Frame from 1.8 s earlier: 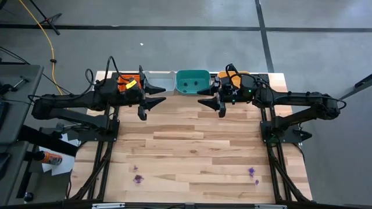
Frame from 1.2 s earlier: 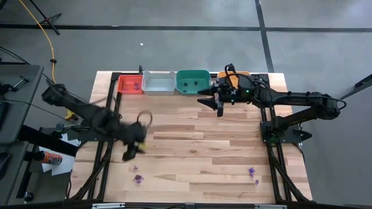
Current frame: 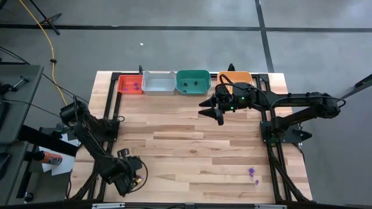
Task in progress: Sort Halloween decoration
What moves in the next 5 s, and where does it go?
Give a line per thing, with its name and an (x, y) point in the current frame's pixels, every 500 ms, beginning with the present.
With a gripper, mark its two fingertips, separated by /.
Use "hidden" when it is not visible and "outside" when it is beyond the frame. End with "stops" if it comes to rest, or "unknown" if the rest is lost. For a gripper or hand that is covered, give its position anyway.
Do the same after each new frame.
small purple bat decoration: hidden hidden hidden hidden hidden (161, 110) (174, 86) (175, 87) (176, 85) (173, 73) hidden
robot's left gripper: (133, 164)/(135, 171) (134, 165)/(135, 171) (134, 166)/(134, 167) (134, 166)/(134, 167) (135, 156)/(135, 156) (161, 108)/(161, 108) (174, 86)/(174, 86) (175, 87)/(175, 87) (175, 87)/(175, 87) (172, 74)/(172, 74) (161, 72)/(161, 72)
robot's right gripper: (199, 112)/(199, 106) (199, 112)/(199, 106) (199, 112)/(199, 106) (199, 113)/(200, 106) (199, 113)/(200, 106) (199, 109)/(199, 102) (197, 99)/(198, 90) (197, 99)/(198, 90) (197, 99)/(198, 90) (197, 96)/(199, 88) (199, 86)/(202, 79)

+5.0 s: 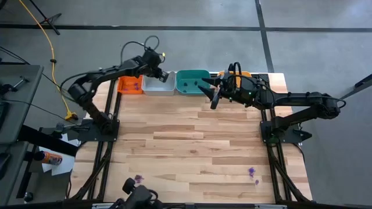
robot's left gripper: (161, 72)/(161, 72) (158, 83)/(161, 85) (167, 77)/(169, 79) (181, 99)/(181, 104) (179, 103)/(179, 105) (174, 100)/(174, 103) stops
robot's right gripper: (199, 86)/(202, 79) (199, 86)/(202, 80) (199, 86)/(202, 80) (197, 96)/(199, 88) (203, 118)/(203, 111) (218, 149)/(221, 144) (244, 187)/(252, 184) (249, 179)/(256, 174) (250, 177)/(256, 174) (251, 176)/(254, 175) (252, 176)/(253, 176)

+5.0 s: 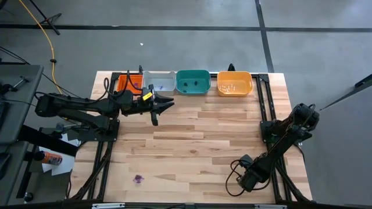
small purple bat decoration: hidden hidden hidden hidden (202, 130) (194, 116) (185, 103) (181, 98) hidden hidden hidden
robot's left gripper: (174, 100)/(174, 103) (174, 100)/(174, 103) (174, 100)/(174, 103) (172, 102)/(173, 105) (167, 96)/(168, 99) (168, 98)/(168, 101) (168, 97)/(168, 100) (166, 90)/(166, 93) (164, 85)/(165, 88) stops
robot's right gripper: (252, 176)/(253, 176) (252, 176)/(254, 175) (253, 177)/(254, 176) (240, 166)/(240, 165) (197, 126)/(197, 126) (186, 104)/(186, 104) (187, 102)/(187, 102) (180, 95)/(180, 95) (166, 84)/(166, 84) (164, 82)/(167, 81) (171, 90)/(173, 85)

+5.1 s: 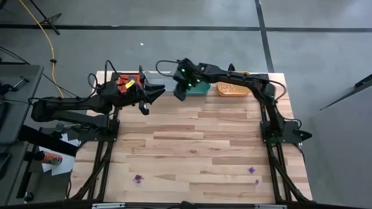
robot's left gripper: (165, 86)/(165, 89) (166, 88)/(166, 90) (171, 104)/(171, 108) (173, 106)/(173, 109) (173, 101)/(173, 104) (173, 101)/(173, 104) (173, 101)/(173, 104) (173, 101)/(173, 104) (173, 101)/(173, 104) (173, 101)/(173, 104) (172, 97)/(173, 100)
robot's right gripper: (174, 92)/(176, 87) (197, 105)/(198, 101) (201, 113)/(203, 105) (204, 129)/(204, 125) (248, 175)/(256, 175) (254, 182)/(262, 180) (256, 183)/(263, 181) (257, 183)/(261, 182) (257, 183)/(259, 182) (258, 183)/(259, 183) (248, 177)/(248, 177)

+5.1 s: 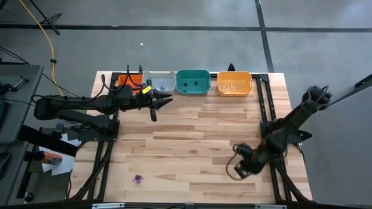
small purple bat decoration: hidden (203, 116) (192, 99) (189, 96) hidden hidden hidden (160, 80) stops
robot's left gripper: (172, 96)/(173, 99) (172, 95)/(172, 98) (172, 93)/(172, 96) (171, 92)/(171, 95) (164, 83)/(164, 86) (164, 83)/(164, 85) (164, 83)/(164, 85) (166, 84)/(166, 87) (172, 94)/(172, 97) (173, 104)/(173, 107) (154, 141)/(154, 144)
robot's right gripper: (240, 170)/(240, 170) (205, 118)/(205, 118) (194, 98)/(194, 98) (192, 98)/(192, 98) (171, 84)/(172, 84) (165, 83)/(167, 82) (164, 81)/(169, 78) (181, 93)/(184, 87) (200, 105)/(201, 102) (201, 113)/(201, 106) (200, 107)/(202, 101)

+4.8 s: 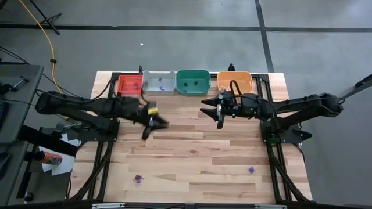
purple toy spider: (139, 178) (139, 178) hidden hidden hidden hidden hidden hidden hidden hidden (178, 120)
robot's left gripper: (169, 123)/(169, 126) (141, 170)/(140, 173) (144, 180)/(143, 183) (141, 175)/(140, 179) (142, 175)/(141, 179) (141, 174)/(140, 177) (142, 170)/(142, 170) (155, 147)/(155, 147) (173, 120)/(173, 120) (172, 111)/(172, 111) (176, 116)/(177, 121)

